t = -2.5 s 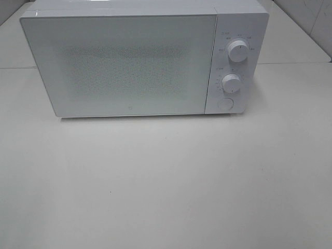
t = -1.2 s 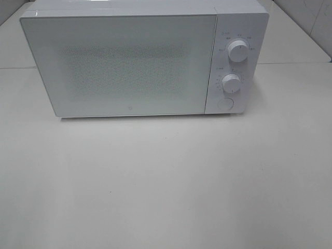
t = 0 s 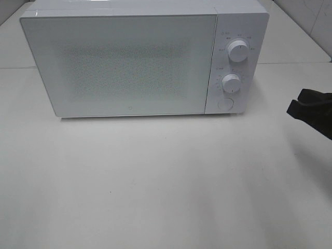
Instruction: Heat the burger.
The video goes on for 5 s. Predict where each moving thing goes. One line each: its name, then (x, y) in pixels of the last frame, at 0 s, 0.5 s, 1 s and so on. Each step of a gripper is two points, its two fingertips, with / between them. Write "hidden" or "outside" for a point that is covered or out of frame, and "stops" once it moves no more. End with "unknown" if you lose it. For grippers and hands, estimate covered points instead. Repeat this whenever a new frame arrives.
black robot gripper: (293, 102)/(288, 112) (280, 124)/(280, 129) (245, 115)/(244, 119) (232, 108)/(232, 112) (226, 105)/(226, 108) (225, 105)/(225, 108) (224, 104)/(224, 108) (223, 102)/(223, 106) (223, 105)/(223, 108) (220, 102)/(220, 106) (219, 102)/(219, 106)

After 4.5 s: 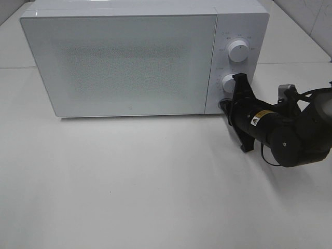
white microwave door: (126, 67) (126, 67) (125, 70) (105, 100) (81, 115) (75, 118) stops
black robot gripper: (220, 102)/(220, 106) (219, 102)/(219, 106) (219, 102)/(219, 105) (219, 102)/(219, 105) (220, 102)/(220, 106) (222, 102)/(222, 106) (231, 99)/(231, 103) (241, 96)/(240, 100) (254, 104)/(254, 109) (282, 130)/(283, 135) (318, 161)/(319, 166)

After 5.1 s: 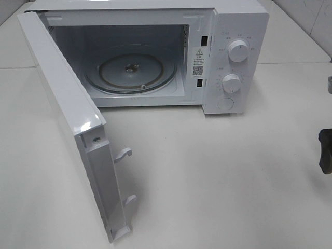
pink plate: hidden hidden hidden hidden hidden hidden hidden hidden hidden (319, 159) (272, 151)
burger: hidden hidden hidden hidden hidden hidden hidden hidden hidden (314, 128) (260, 126)

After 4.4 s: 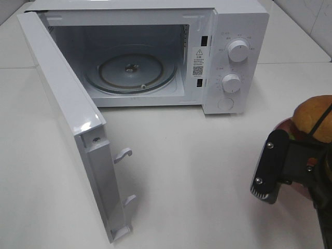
pink plate: (326, 160) (279, 152) (232, 145) (191, 135) (168, 119) (150, 104) (143, 92) (136, 90) (130, 85) (121, 75) (123, 71)
burger: (322, 129) (267, 126) (213, 124) (167, 118) (147, 103) (131, 89) (126, 78) (120, 75) (114, 70) (104, 58) (107, 54)
black robot gripper: outside outside outside (207, 115)/(214, 127) (182, 97)/(188, 109) (162, 80)/(169, 92) (155, 68)/(161, 80) (148, 64)/(154, 76) (139, 59)/(146, 71) (129, 50)/(136, 63) (130, 49)/(136, 62)

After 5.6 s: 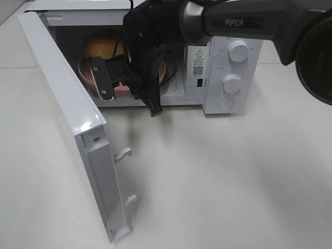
pink plate: (122, 70) (128, 67) (135, 64) (131, 64) (128, 65) stops
burger: (109, 53) (116, 51) (123, 49) (120, 49) (117, 50) stops
black robot gripper: (129, 50)/(134, 63) (135, 50)/(140, 63) (142, 49)/(147, 62) (138, 50)/(143, 63) (135, 51)/(140, 64) (134, 52)/(139, 65) (134, 52)/(138, 68) (134, 51)/(138, 73) (135, 50)/(139, 75) (138, 53)/(143, 79) (143, 57)/(147, 84)

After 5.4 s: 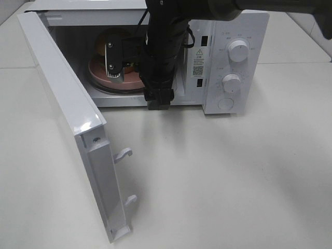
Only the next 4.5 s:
black robot gripper: (147, 61)/(151, 88) (167, 79)/(171, 105) (192, 98)/(194, 120) (225, 110)/(225, 128) (269, 113)/(268, 128) (310, 107)/(311, 118) outside outside outside outside

